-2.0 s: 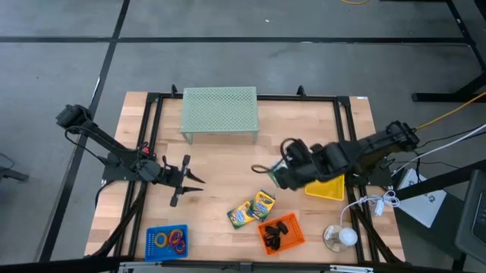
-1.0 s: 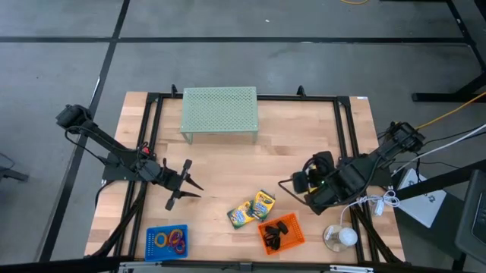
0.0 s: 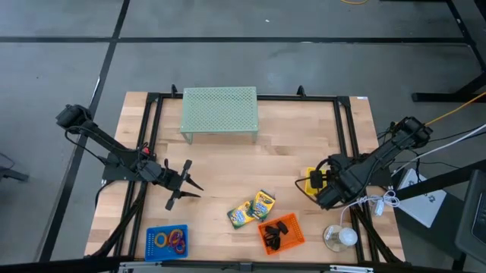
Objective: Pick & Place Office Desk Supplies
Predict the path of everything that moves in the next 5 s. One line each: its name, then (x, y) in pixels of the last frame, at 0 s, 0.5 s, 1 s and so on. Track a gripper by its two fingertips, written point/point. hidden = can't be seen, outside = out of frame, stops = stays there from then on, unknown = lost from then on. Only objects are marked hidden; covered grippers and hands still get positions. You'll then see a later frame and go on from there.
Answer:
robot's left gripper: (204, 189)/(202, 195) (204, 189)/(202, 195) (204, 189)/(202, 195) (204, 189)/(202, 195) (204, 189)/(202, 195) (204, 189)/(202, 195) (204, 189)/(202, 195) (203, 191)/(201, 197) (204, 196)/(202, 202) (222, 209)/(219, 215) (235, 208)/(232, 213)
robot's right gripper: (332, 175)/(332, 175) (338, 178)/(338, 178) (343, 181)/(343, 181) (344, 182)/(344, 182) (344, 182)/(344, 182) (342, 183)/(347, 182) (336, 183)/(342, 182) (298, 177)/(302, 176) (274, 177)/(278, 175) (263, 173)/(267, 171) (259, 177)/(263, 174)

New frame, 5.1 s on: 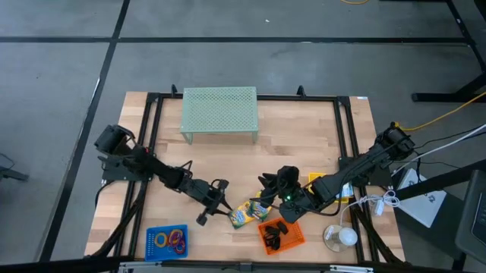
yellow and green crayon box: (241, 215) (241, 215) (242, 215) (242, 214) (242, 213) (241, 210) (240, 205) (245, 196) stops
yellow and green crayon box: (261, 206) (261, 206) (262, 206) (263, 207) (264, 207) (264, 207) (266, 206) (272, 204) stops
robot's left gripper: (234, 209)/(232, 213) (235, 211)/(234, 212) (234, 213)/(234, 213) (240, 209)/(240, 210) (241, 208)/(241, 208) (242, 198)/(242, 198) (243, 191)/(243, 191) (247, 183)/(247, 183) (243, 201)/(243, 201) (243, 192)/(243, 192) (249, 198)/(249, 198)

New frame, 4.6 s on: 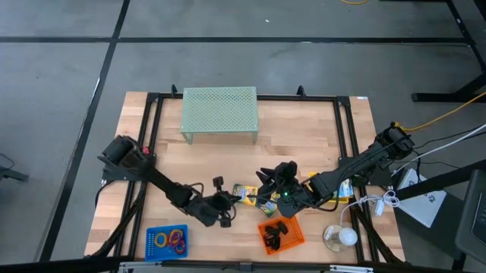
robot's left gripper: (243, 194)/(243, 194) (249, 199)/(249, 199) (247, 204)/(247, 204) (245, 207)/(245, 207) (243, 210)/(243, 210) (243, 212)/(243, 212) (245, 214)/(245, 214) (249, 213)/(249, 213) (250, 207)/(250, 207) (251, 205)/(251, 205) (245, 218)/(245, 218)

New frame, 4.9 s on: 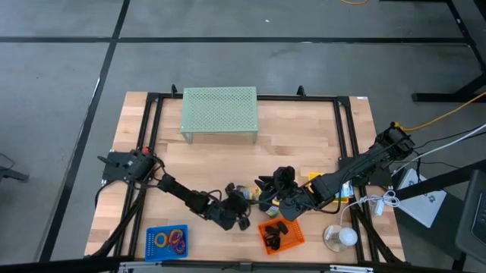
yellow and green crayon box: (248, 195) (250, 199) (251, 202) (251, 202) (251, 202) (251, 201) (250, 186) (270, 174) (299, 183) (317, 192) (324, 191)
robot's left gripper: (245, 215)/(245, 215) (244, 218)/(244, 218) (244, 217)/(244, 217) (245, 218)/(245, 218) (245, 218)/(245, 218) (246, 218)/(246, 218) (246, 228)/(246, 228) (242, 238)/(242, 238) (238, 246)/(238, 246) stops
robot's right gripper: (256, 180)/(259, 177) (256, 180)/(259, 177) (256, 194)/(259, 189) (258, 207)/(263, 196) (259, 210)/(264, 201) (261, 205)/(261, 204) (258, 191)/(259, 189) (272, 176)/(273, 175) (312, 187)/(314, 186) (322, 197)/(325, 197) (326, 188)/(328, 187)

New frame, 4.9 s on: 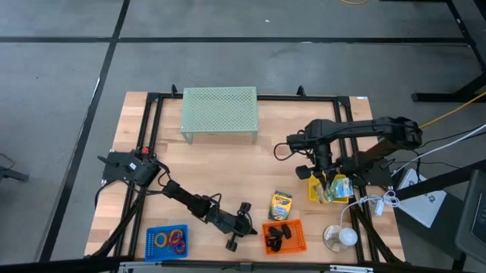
yellow and green crayon box: (323, 191) (328, 190) (332, 189) (337, 188) (333, 190) (330, 192) (326, 194) stops
robot's right gripper: (326, 190)/(328, 190) (328, 181)/(330, 180) (333, 185)/(335, 185) (336, 186)/(338, 186) (339, 186)/(341, 185) (334, 186)/(344, 184) (329, 182)/(339, 180) (322, 178)/(331, 176) (301, 176)/(311, 175) (308, 191)/(318, 189) (311, 196)/(318, 194)

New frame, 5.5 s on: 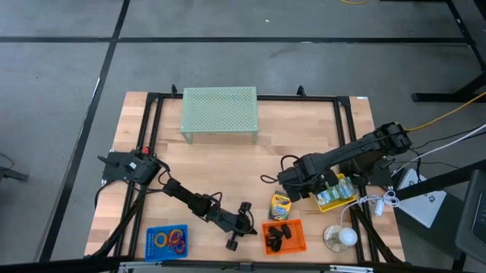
robot's right gripper: (310, 196)/(316, 194) (314, 194)/(320, 192) (310, 195)/(316, 193) (317, 197)/(319, 195) (318, 197)/(320, 196) (315, 198)/(318, 196) (316, 198)/(317, 197) (317, 197)/(318, 197) (327, 191)/(327, 191) (332, 188)/(332, 188) (338, 187)/(338, 187)

